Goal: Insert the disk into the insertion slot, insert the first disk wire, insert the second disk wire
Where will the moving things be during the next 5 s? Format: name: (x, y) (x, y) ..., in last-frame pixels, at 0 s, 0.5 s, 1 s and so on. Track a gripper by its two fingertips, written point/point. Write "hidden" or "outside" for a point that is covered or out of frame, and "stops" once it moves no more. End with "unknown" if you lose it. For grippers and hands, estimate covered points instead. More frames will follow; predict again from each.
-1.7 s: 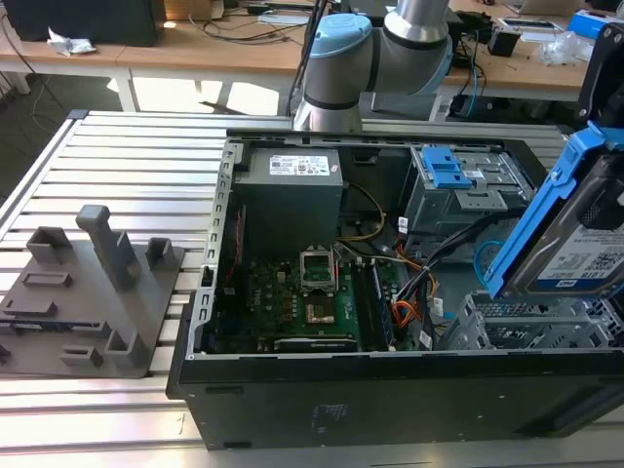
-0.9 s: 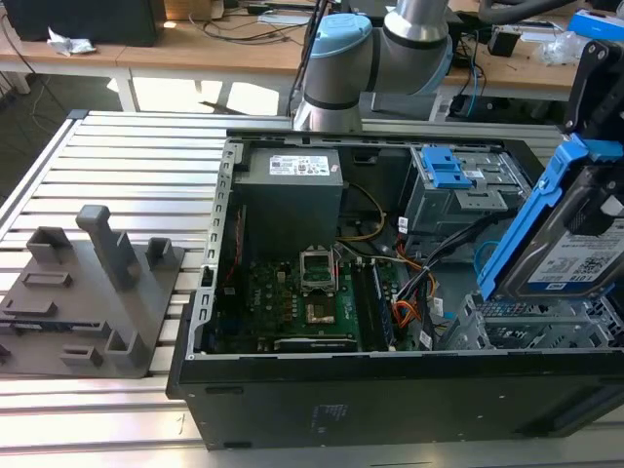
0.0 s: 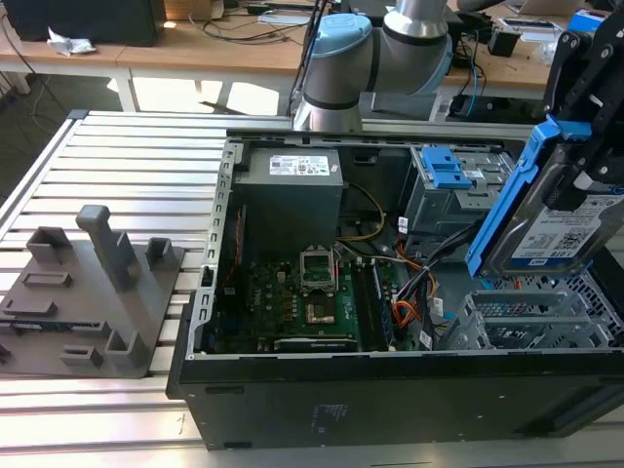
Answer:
hard disk in blue caddy: (556, 203) (556, 205) (560, 211) (565, 220) (567, 237) (564, 247) (561, 253) (558, 258) (551, 266) (547, 272) (545, 274)
gripper: (541, 179)/(556, 201) (540, 182)/(556, 203) (546, 189)/(562, 211) (553, 199)/(569, 222) (556, 212)/(572, 236) (553, 222)/(569, 246) (550, 227)/(566, 251) (545, 233)/(560, 257) (540, 241)/(553, 265) (533, 250)/(547, 273) (532, 251)/(545, 275)

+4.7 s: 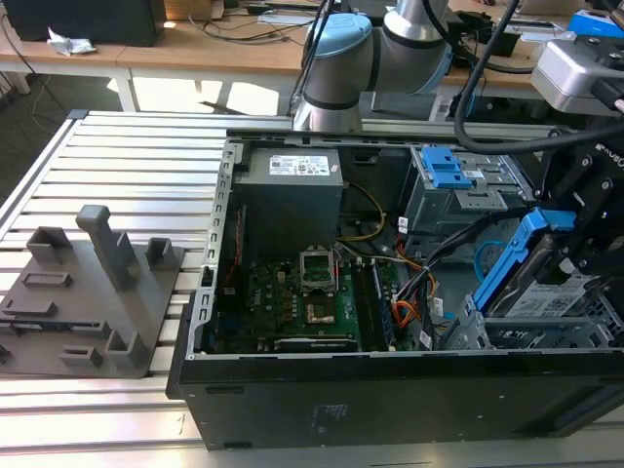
hard disk in blue caddy: (545, 274) (545, 274) (519, 316) (516, 324) stops
gripper: (532, 251)/(545, 275) (532, 251)/(545, 275) (531, 248)/(547, 278) (534, 255)/(543, 272) (538, 263)/(538, 263) (538, 263)/(538, 264) (538, 263)/(538, 264) (538, 263)/(538, 264) (544, 263)/(544, 263) (552, 257)/(553, 258) (548, 242)/(549, 243)

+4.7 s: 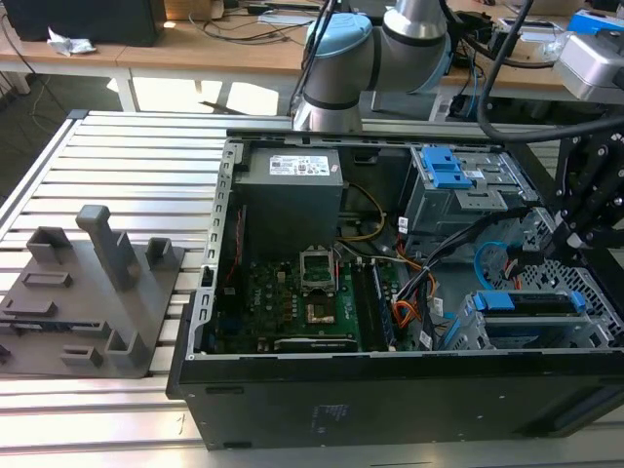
gripper: (553, 254)/(553, 254) (544, 235)/(545, 236) (540, 232)/(541, 232) (539, 233)/(539, 234) (536, 237)/(536, 238) (536, 241)/(537, 242) (536, 243)/(536, 243) (535, 242)/(536, 243) (535, 242)/(536, 243) (532, 235)/(540, 250) (532, 235)/(540, 251)

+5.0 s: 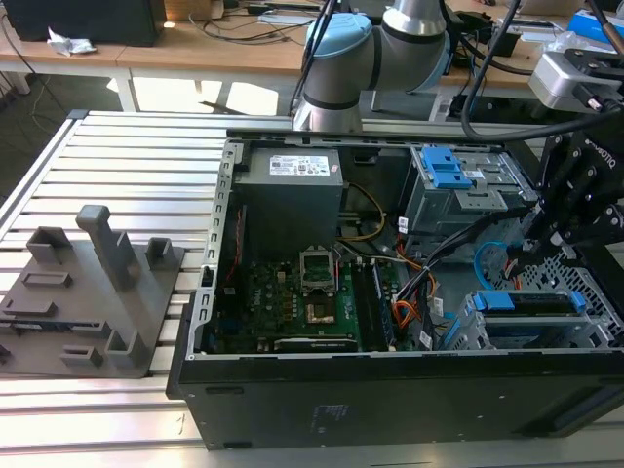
gripper: (532, 235)/(540, 251) (532, 236)/(539, 251) (531, 238)/(538, 253) (528, 241)/(535, 257) (526, 247)/(533, 262) (526, 248)/(534, 263) (528, 253)/(531, 259) (528, 253)/(531, 259) (529, 253)/(532, 258) (541, 252)/(544, 258) (543, 256)/(546, 262)

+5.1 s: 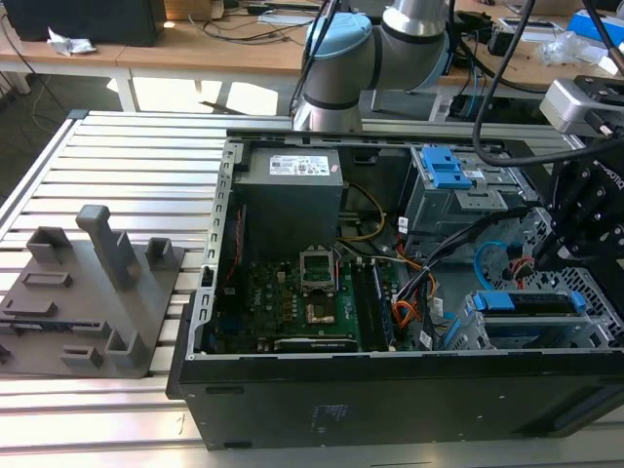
multicolored power wire with black connector: (527, 267) (529, 269) (530, 272) (531, 274) (531, 274) (532, 276) (532, 279) stops
gripper: (544, 257)/(547, 262) (546, 261)/(549, 267) (549, 266)/(552, 272) (549, 268)/(552, 274) (548, 267)/(551, 273) (550, 273)/(553, 279) (550, 280)/(553, 286) (548, 281)/(551, 288) stops

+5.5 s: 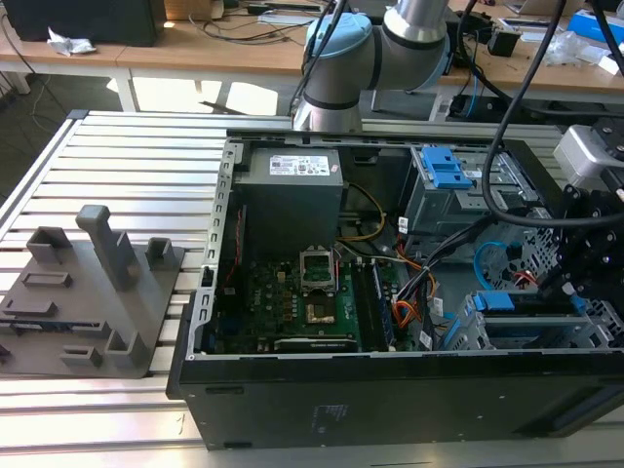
gripper: (547, 287)/(550, 293) (548, 288)/(550, 294) (547, 288)/(550, 295) (545, 282)/(553, 301) (545, 282)/(553, 300) (553, 272)/(562, 291) (560, 264)/(569, 283) (562, 262)/(571, 281) (563, 262)/(572, 280) (567, 271)/(567, 271) (568, 278)/(568, 278)

